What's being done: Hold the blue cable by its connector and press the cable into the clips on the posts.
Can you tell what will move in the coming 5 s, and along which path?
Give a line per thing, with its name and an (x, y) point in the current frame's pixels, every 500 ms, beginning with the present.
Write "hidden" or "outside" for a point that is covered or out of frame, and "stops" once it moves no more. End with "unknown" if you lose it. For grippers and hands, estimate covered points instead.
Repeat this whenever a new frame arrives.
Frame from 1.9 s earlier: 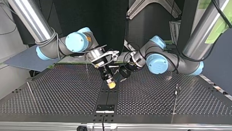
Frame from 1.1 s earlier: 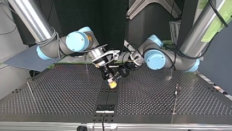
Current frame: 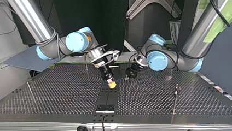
blue cable: (129, 73) (133, 74) (140, 76) (146, 74) (152, 72) (158, 70) (164, 70) (169, 73) (172, 77) (173, 79) (173, 80)
robot's left gripper: (127, 79) (133, 81) (141, 85) (149, 81) (154, 75) (164, 72) (175, 73) (182, 78) (191, 84) (195, 87) (194, 88)
robot's right gripper: (113, 83) (114, 83) (112, 83) (113, 81) (118, 80) (123, 80) (130, 78) (133, 78) (134, 79) (132, 81) (130, 82)

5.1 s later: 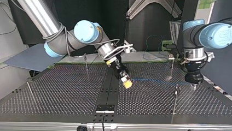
blue cable: (173, 80) (172, 82) (172, 83) (170, 87) (169, 89) (169, 89) (169, 90) (169, 91) (169, 90) stops
robot's left gripper: (194, 89) (195, 93) (197, 98) (195, 98) (195, 99) (198, 101) (199, 107) (198, 106) (197, 104) (192, 97) (188, 85)
robot's right gripper: (129, 83) (127, 84) (123, 86) (117, 89) (111, 91) (108, 93) (109, 97) (110, 96) (111, 96) stops

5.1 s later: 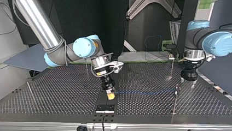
robot's left gripper: (188, 84) (186, 80) (183, 81) (184, 82) (184, 81) (184, 82) (183, 82) (179, 81) (173, 83) (169, 86) (163, 83)
robot's right gripper: (113, 94) (114, 94) (114, 93) (110, 93) (110, 93) (110, 93) (110, 93) (110, 93) (110, 93) (108, 94) (106, 94)

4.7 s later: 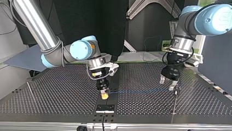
blue cable: (166, 89) (166, 89) (166, 89) (166, 89) (166, 89) (166, 89) (166, 89) (166, 89) (166, 89) (166, 88) (167, 84)
robot's left gripper: (167, 86) (161, 83) (157, 90) (149, 88) (156, 91) (159, 94) (159, 94) (158, 94) (155, 95) (160, 92) (156, 86)
robot's right gripper: (106, 94) (106, 94) (106, 94) (107, 94) (107, 94) (108, 94) (108, 94) (108, 93) (108, 94) (107, 93) (108, 87)

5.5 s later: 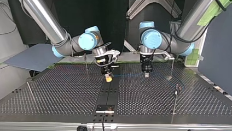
blue cable: (165, 76) (164, 73) (163, 74) (161, 75) (159, 73) (157, 71) (156, 69) (154, 67) (152, 65) (151, 66) (150, 65)
robot's left gripper: (147, 76) (141, 69) (136, 66) (134, 61) (132, 56) (127, 54) (123, 51) (115, 48) (113, 47) (108, 47) (104, 46)
robot's right gripper: (110, 78) (109, 70) (107, 59) (105, 50) (104, 49) (102, 49) (99, 46) (94, 45) (87, 41) (81, 43) (76, 44)

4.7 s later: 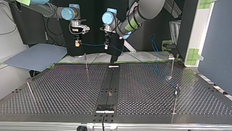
blue cable: (150, 67) (149, 64) (149, 61) (149, 57) (149, 57) (149, 59) (148, 59) (148, 59) (148, 61) (148, 62) (148, 63)
robot's left gripper: (106, 48) (102, 44) (102, 43) (98, 47) (93, 51) (92, 55) (93, 54) (92, 54) (93, 56) (93, 57) (94, 60)
robot's right gripper: (79, 44) (74, 45) (68, 46) (70, 45) (70, 46) (68, 48) (67, 48) (67, 49) (67, 49) (67, 50) (66, 51)

